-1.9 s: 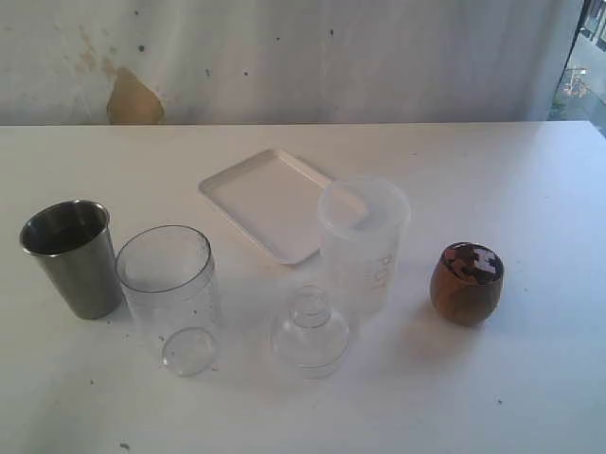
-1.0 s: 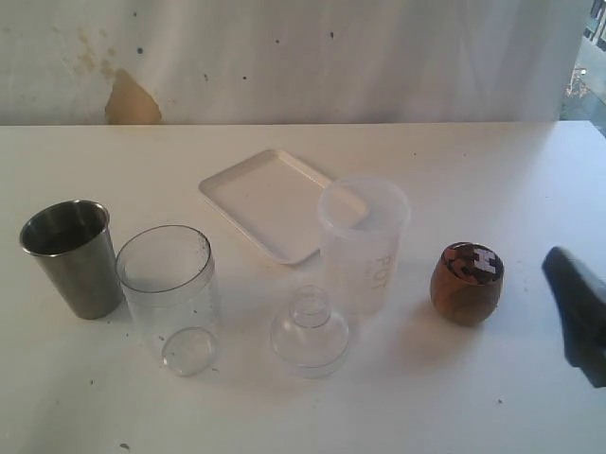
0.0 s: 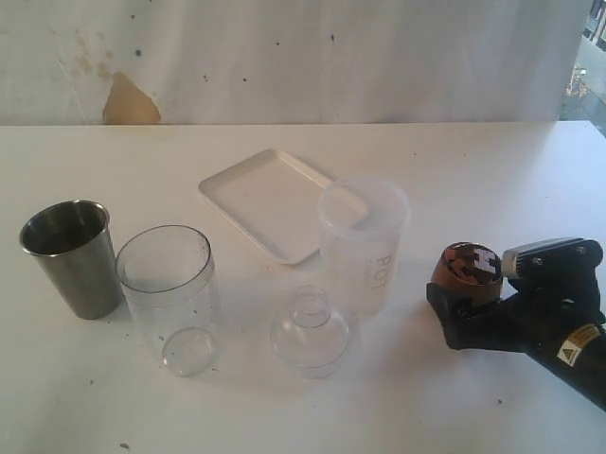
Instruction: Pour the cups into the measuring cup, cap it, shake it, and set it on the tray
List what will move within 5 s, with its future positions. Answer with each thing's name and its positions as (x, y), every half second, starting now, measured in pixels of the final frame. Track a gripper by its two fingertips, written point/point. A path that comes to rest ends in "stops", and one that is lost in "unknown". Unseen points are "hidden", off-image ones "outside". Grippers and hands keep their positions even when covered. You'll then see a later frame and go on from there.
brown wooden cup: (467, 284) (467, 284) (460, 276) (412, 243) (307, 181) (215, 145) (201, 165) (195, 156) (190, 160) (187, 165) (187, 168)
brown and gold pieces: (472, 265) (472, 265) (466, 257) (418, 223) (309, 156) (211, 120) (190, 150) (178, 148) (171, 157) (165, 166) (165, 172)
robot's right gripper: (430, 291)/(507, 273) (421, 297)/(493, 279) (425, 296)/(479, 281) (427, 259)/(484, 242) (402, 121)/(468, 99) (186, 184)/(240, 136) (194, 207)/(228, 146) (189, 194)/(214, 123) (187, 202)/(202, 126) (197, 203)/(195, 124) (196, 199)/(192, 123)

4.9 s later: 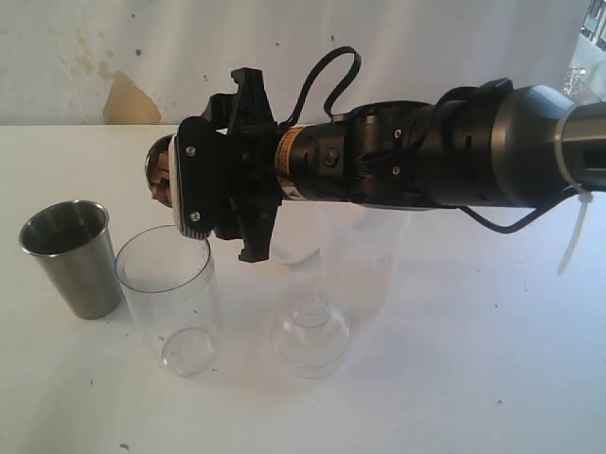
brown wooden cup: (188, 170) (184, 161) (176, 168) (169, 175) (169, 180) (173, 184) (170, 191) (167, 199) (164, 202) (154, 184) (154, 191)
brown and gold pieces: (166, 173) (160, 166) (156, 179) (151, 192) (154, 199) (160, 203) (160, 211) (159, 219) (160, 226) (151, 207) (155, 215)
robot's right gripper: (199, 207)/(196, 132) (197, 192)/(186, 116) (193, 200)/(170, 126) (192, 202)/(156, 132) (200, 201)/(157, 136) (204, 198)/(156, 139) (189, 196)/(136, 138) (199, 206)/(144, 154) (195, 201)/(134, 158) (186, 182)/(123, 137) (183, 182)/(116, 143)

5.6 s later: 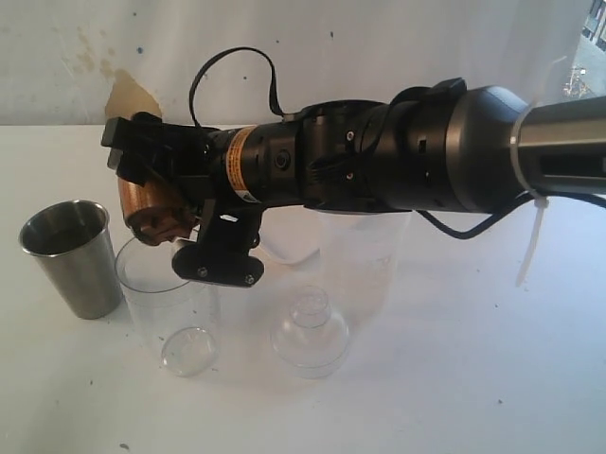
brown wooden cup: (154, 199) (152, 200) (150, 202) (152, 193) (153, 207) (152, 215) (145, 199) (144, 192) (140, 201) (123, 178) (114, 117)
brown and gold pieces: (159, 224) (157, 226) (154, 227) (157, 219) (159, 231) (173, 303) (184, 344) stops
robot's right gripper: (184, 182)/(112, 156) (185, 184)/(113, 159) (180, 188)/(108, 160) (188, 181)/(116, 155) (178, 184)/(99, 163) (183, 196)/(106, 179) (178, 189)/(100, 174) (182, 175)/(101, 161) (179, 192)/(98, 182) (162, 189)/(90, 141) (129, 179)/(99, 89)

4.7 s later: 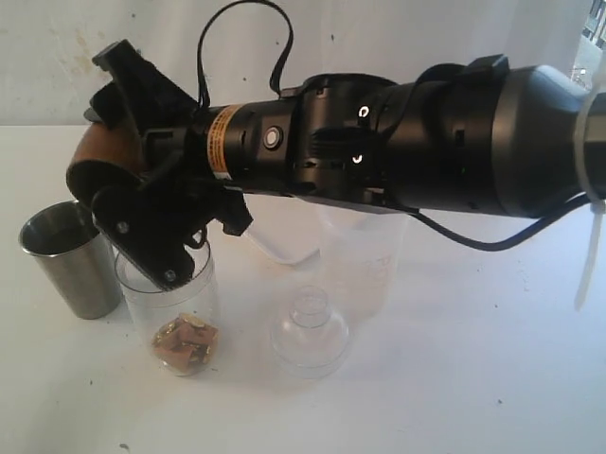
brown wooden cup: (114, 160) (114, 88) (187, 5) hidden (258, 0) (373, 14) (450, 69) (462, 152) (439, 212) (433, 216) (429, 216)
robot's right gripper: (152, 183)/(93, 113) (115, 156)/(118, 62) (158, 60)/(227, 6) outside outside (319, 14)/outside (428, 58)/(483, 46) (419, 171)/(468, 158) (408, 228)/(450, 214) (390, 240)/(436, 221) (394, 230)/(444, 211)

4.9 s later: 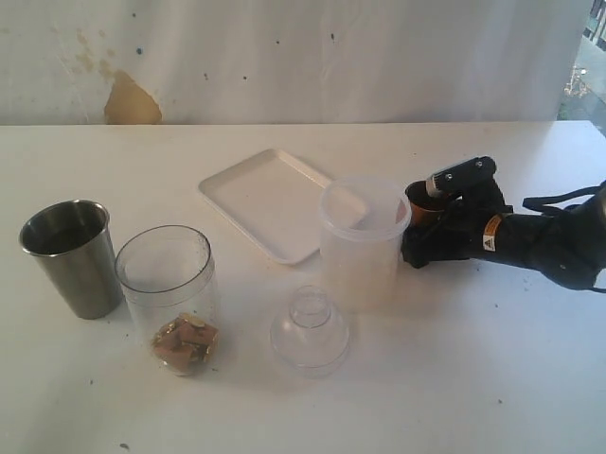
robot's right gripper: (393, 237)/(441, 218) (397, 213)/(449, 195) (402, 162)/(456, 150) (451, 61)/(460, 59) (532, 60)/(532, 60) (561, 60)/(561, 60) outside outside outside outside outside

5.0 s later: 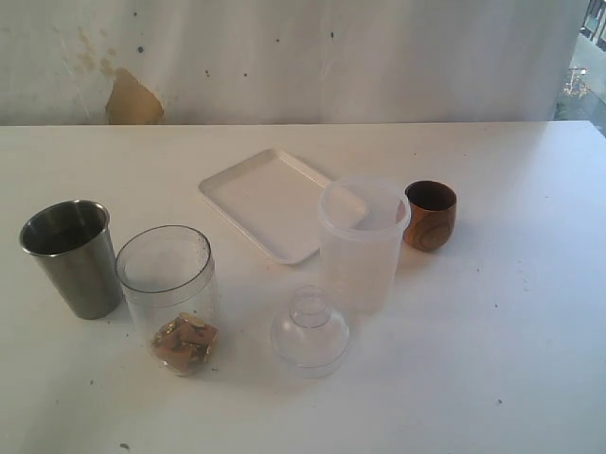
robot's left gripper: outside outside outside outside outside/(14, 255) outside/(74, 289) (30, 265)/(108, 284) (51, 255)/(123, 276) (54, 248)/(126, 269) (54, 248)/(126, 270) (57, 238)/(129, 256)

